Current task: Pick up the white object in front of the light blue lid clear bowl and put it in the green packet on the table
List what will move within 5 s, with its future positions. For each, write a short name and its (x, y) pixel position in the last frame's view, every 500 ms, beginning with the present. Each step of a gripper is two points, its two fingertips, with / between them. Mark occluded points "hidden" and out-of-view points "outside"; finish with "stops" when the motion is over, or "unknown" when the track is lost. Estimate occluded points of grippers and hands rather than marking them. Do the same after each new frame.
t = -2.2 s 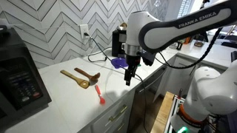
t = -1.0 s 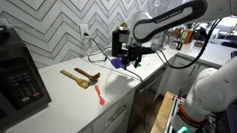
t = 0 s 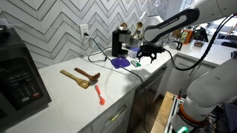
small white object: (148, 65) (148, 65) (148, 65) (148, 65) (148, 65) (148, 65) (148, 65) (147, 63) (142, 62) (139, 62) (138, 62)
gripper: (151, 63)/(140, 62) (152, 63)/(141, 62) (155, 64)/(145, 62) (154, 64)/(145, 62) (153, 65)/(146, 63) (151, 66)/(146, 64) (149, 65)/(147, 64) (148, 63)/(147, 63) (143, 62)/(143, 61) (139, 61)/(138, 61) (139, 62)/(139, 62)

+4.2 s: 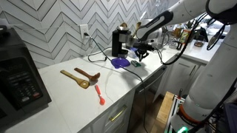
small white object: (140, 62) (139, 62) (138, 62) (136, 62) (134, 62) (133, 63) (131, 63) (130, 65) (129, 65) stops
green packet: (136, 64) (136, 64) (136, 64) (135, 64) (134, 64) (133, 65) (132, 65) (131, 66) stops
gripper: (141, 61)/(140, 61) (139, 61)/(138, 61) (139, 62)/(138, 62) (137, 61)/(136, 61) (135, 62)/(134, 62) (133, 62)/(132, 62) (131, 63)/(131, 63) (131, 64)/(130, 64) (131, 65)/(129, 65) (134, 64)/(126, 62) (138, 61)/(129, 59)

